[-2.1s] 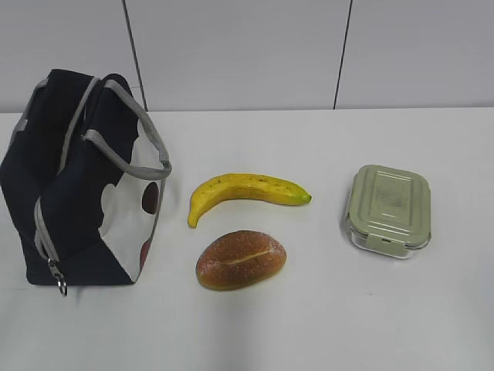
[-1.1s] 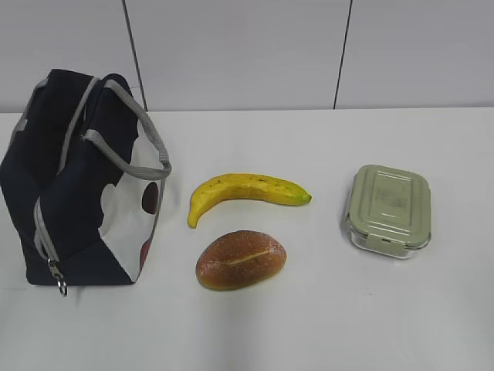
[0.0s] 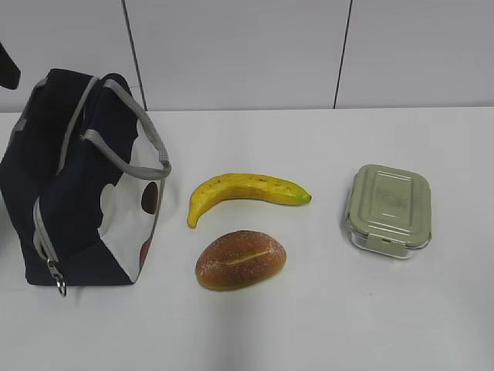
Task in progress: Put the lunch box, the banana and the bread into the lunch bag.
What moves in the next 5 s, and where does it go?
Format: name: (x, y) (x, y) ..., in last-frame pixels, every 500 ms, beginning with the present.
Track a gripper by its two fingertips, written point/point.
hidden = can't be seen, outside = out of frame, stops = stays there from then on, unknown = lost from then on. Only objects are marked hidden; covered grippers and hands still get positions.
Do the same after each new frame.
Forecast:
robot's left gripper: outside/(9, 79) (28, 122)/(56, 118) (49, 123)/(49, 123) (59, 123)/(59, 123) (69, 124)/(69, 124) stops
robot's right gripper: outside outside outside outside outside outside outside outside (431, 209)/(476, 219) (429, 201)/(461, 219) (410, 205)/(431, 225)

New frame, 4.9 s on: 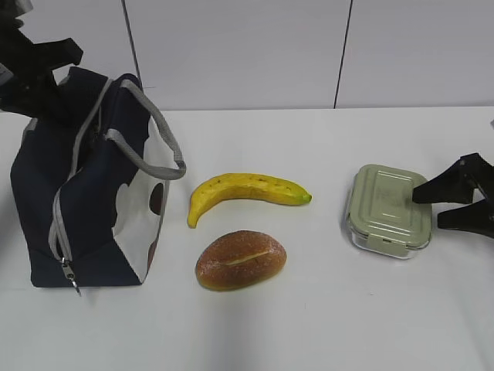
navy lunch bag: (90, 184) (90, 184) (90, 183) (93, 182) (105, 176) (111, 173) (114, 172) (117, 172) stops
green-lidded lunch box: (388, 211) (388, 211) (385, 204) (382, 190) (339, 129) (253, 62) (219, 74) (200, 105) (183, 132) (171, 145) (159, 159)
robot's left gripper: (71, 122)/(71, 122) (71, 121)/(71, 121) (71, 121)/(71, 121) (73, 121)/(73, 121) (91, 109)/(91, 109) (99, 104)/(99, 104) (102, 102)/(102, 102) stops
robot's right gripper: (415, 206)/(438, 226) (406, 208)/(425, 227) (402, 213)/(414, 228) (400, 199)/(411, 214) (366, 131)/(378, 147) (275, 51)/(291, 71) (219, 49)/(238, 72) (191, 68)/(213, 90) (201, 109)/(226, 121) (178, 116)/(206, 123) (153, 139)/(183, 143)

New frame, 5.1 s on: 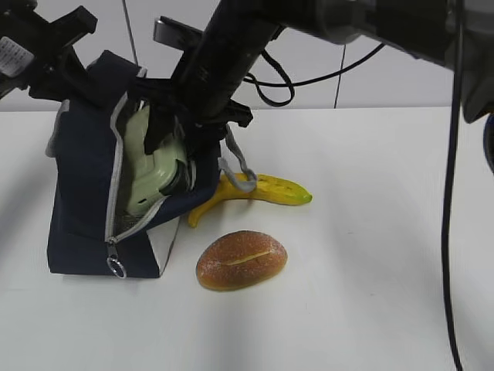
green-lidded lunch box: (157, 161) (141, 177) (137, 186) (133, 192) (130, 197) stops
yellow banana: (247, 192) (247, 192) (247, 192) (247, 192) (247, 192) (247, 192) (247, 192) (247, 192) (247, 192) (259, 189) (280, 184)
robot's right gripper: (152, 146)/(181, 150) (128, 165)/(156, 171) (109, 174)/(143, 184) (132, 131)/(168, 129) (159, 70)/(198, 66) (270, 107)/(300, 94) (283, 148)/(298, 124) (261, 177)/(270, 152) (255, 190)/(263, 165) (254, 201)/(260, 181) (278, 192)/(282, 179)

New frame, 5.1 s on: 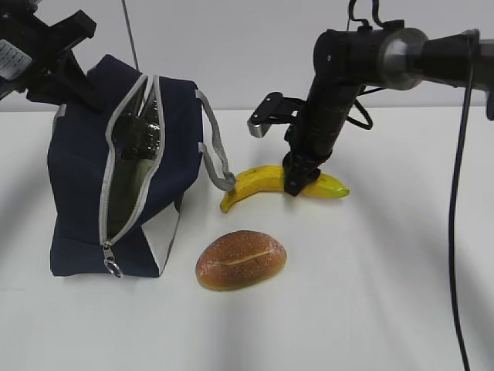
yellow banana: (283, 183) (314, 99) (267, 61) (204, 96) (195, 127) (186, 127) (157, 127) (142, 150) (139, 163) (136, 175) (134, 185)
robot's left gripper: (103, 108)/(103, 108) (104, 104)/(104, 104) (98, 96)/(98, 96) stops
robot's right gripper: (292, 192)/(297, 179) (327, 117)/(338, 106) (275, 81)/(293, 83) (203, 117)/(226, 122) (211, 148)/(234, 152) (195, 141)/(219, 148) (163, 144)/(187, 152) (140, 159)/(169, 166) (115, 143)/(150, 153) (132, 104)/(167, 107) (153, 71)/(191, 70)

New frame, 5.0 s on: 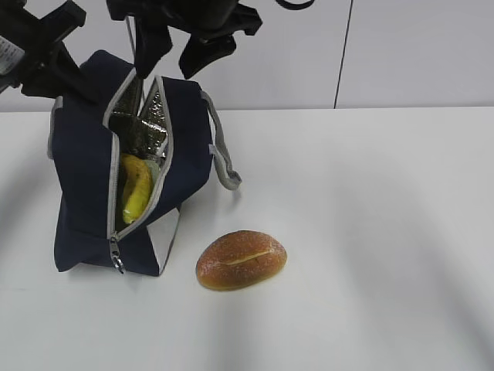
brown bread roll: (241, 260) (241, 260) (241, 260) (241, 260) (241, 260) (241, 260) (239, 260) (240, 261) (235, 222) (212, 132) (185, 116)
robot's right gripper: (148, 71)/(185, 71) (239, 162)/(271, 148) (284, 257)/(310, 235) (289, 250)/(300, 220) (254, 247)/(253, 198) (251, 262)/(244, 213) (253, 280)/(241, 233) (252, 278)/(244, 247) (269, 256)/(259, 224) (237, 157)/(244, 125) (151, 104)/(178, 89)

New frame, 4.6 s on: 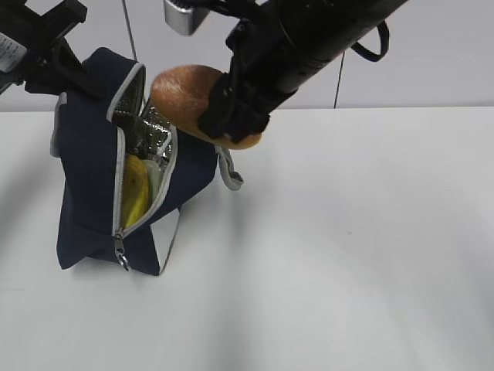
brown bread roll: (205, 107) (178, 120) (150, 133) (151, 142) (152, 147) (153, 148) (153, 148) (153, 148) (153, 148) (154, 147) (162, 145)
robot's right gripper: (213, 130)/(226, 100) (142, 109)/(171, 99) (140, 147)/(167, 136) (122, 140)/(160, 118) (142, 119)/(169, 93) (238, 116)/(263, 111) (223, 91)/(246, 97) (206, 113)/(228, 122) (200, 122)/(221, 130) (196, 127)/(207, 132) (203, 121)/(203, 121)

